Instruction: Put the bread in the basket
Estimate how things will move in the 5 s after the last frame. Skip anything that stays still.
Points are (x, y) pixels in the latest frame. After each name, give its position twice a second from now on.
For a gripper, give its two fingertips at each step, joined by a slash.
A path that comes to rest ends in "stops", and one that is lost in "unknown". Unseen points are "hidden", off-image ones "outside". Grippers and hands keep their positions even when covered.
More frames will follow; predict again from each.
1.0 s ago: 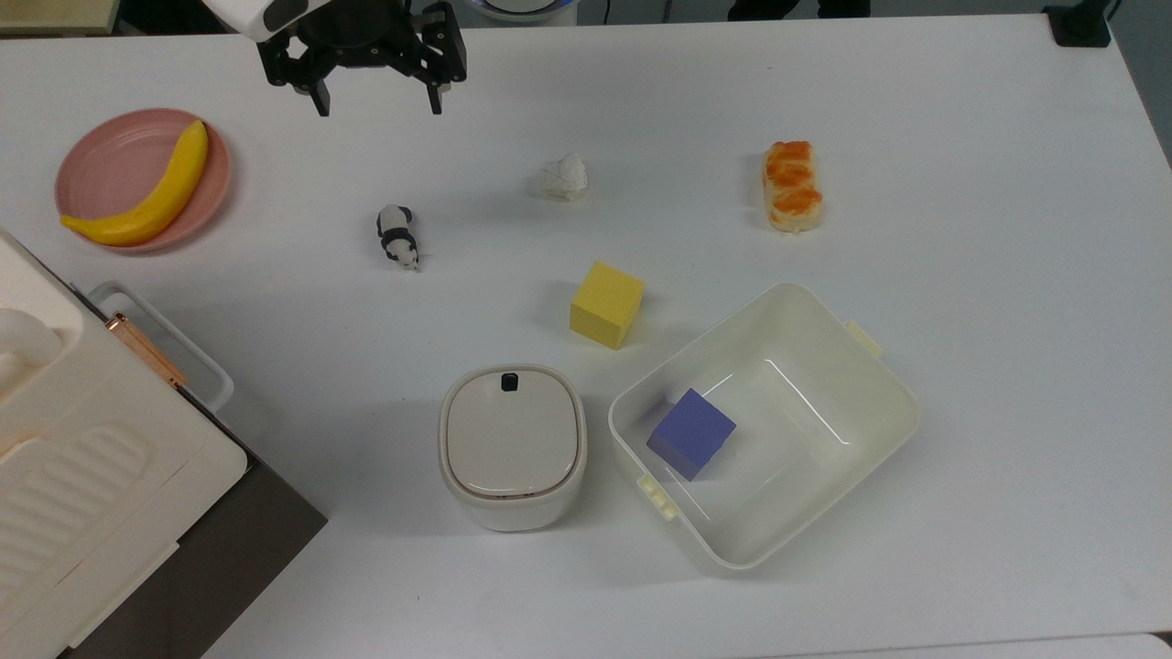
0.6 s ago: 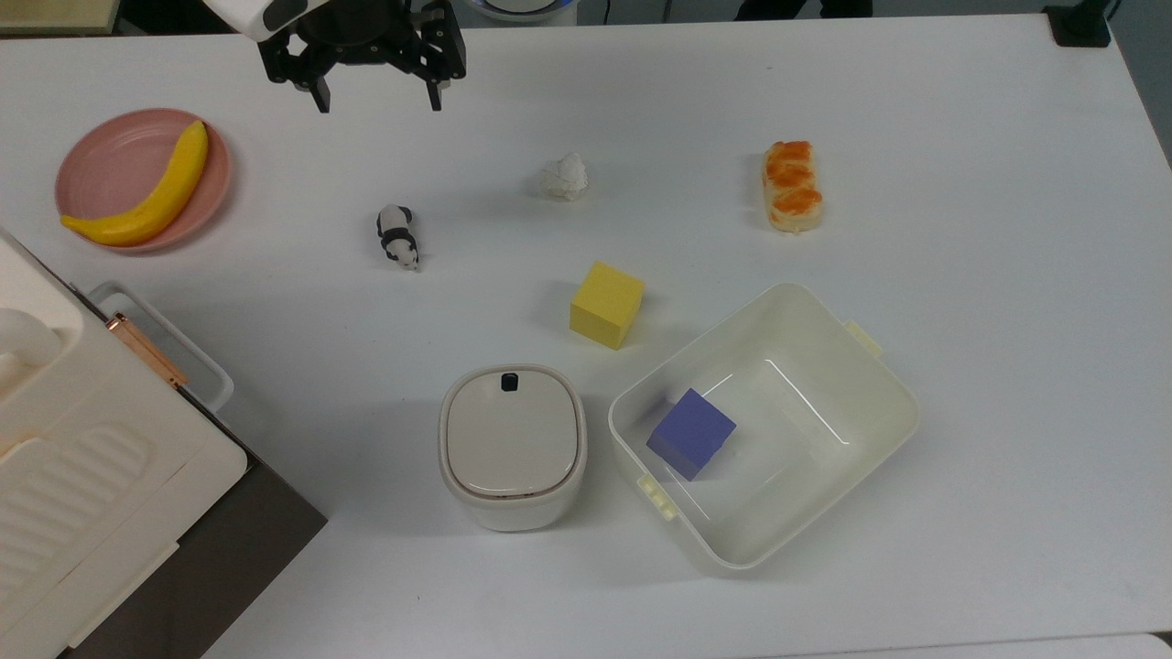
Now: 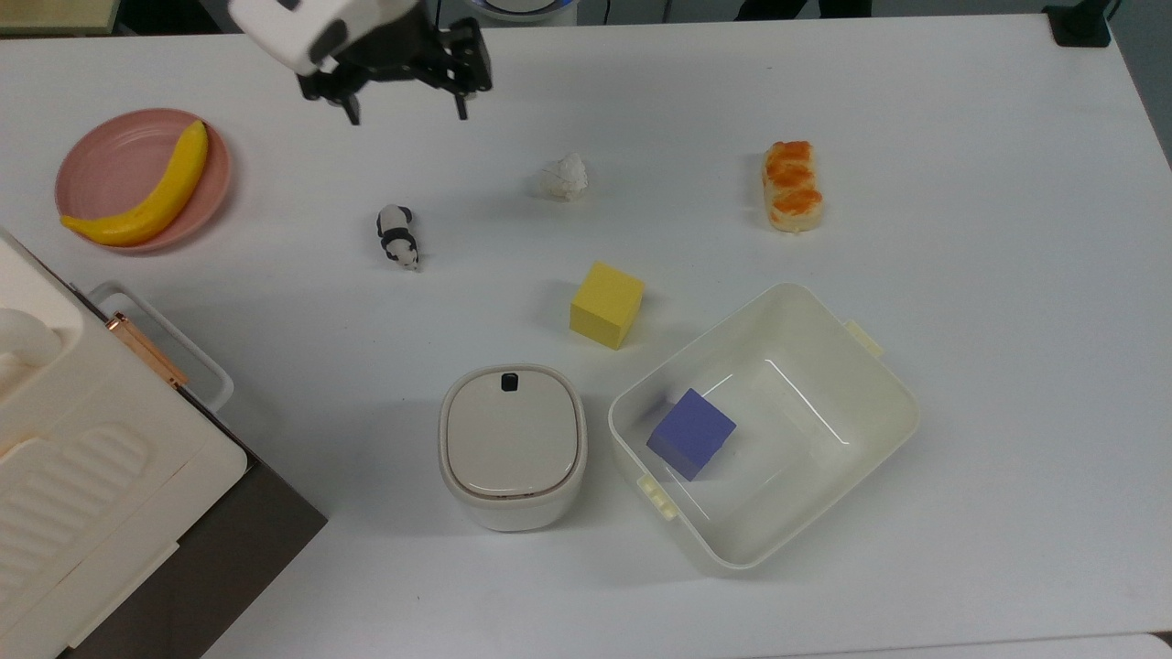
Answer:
golden bread loaf: (791, 187) (791, 187) (791, 187) (792, 186) (797, 185) (835, 182) (838, 192) (833, 236) (757, 363) (804, 453) (806, 456)
blue cube: (690, 432) (690, 432) (690, 432) (690, 432) (690, 432) (690, 432) (690, 432) (690, 432) (694, 436) (724, 471) (725, 472)
black robot gripper: (355, 124)/(463, 119) (469, 147)/(566, 134) (589, 156)/(678, 140) (687, 151)/(770, 138) (732, 166)/(808, 162) (783, 159)/(851, 154) (808, 165)/(844, 159) (808, 199)/(842, 194) (728, 271)/(794, 281) (704, 275)/(807, 294) (617, 189)/(716, 201)

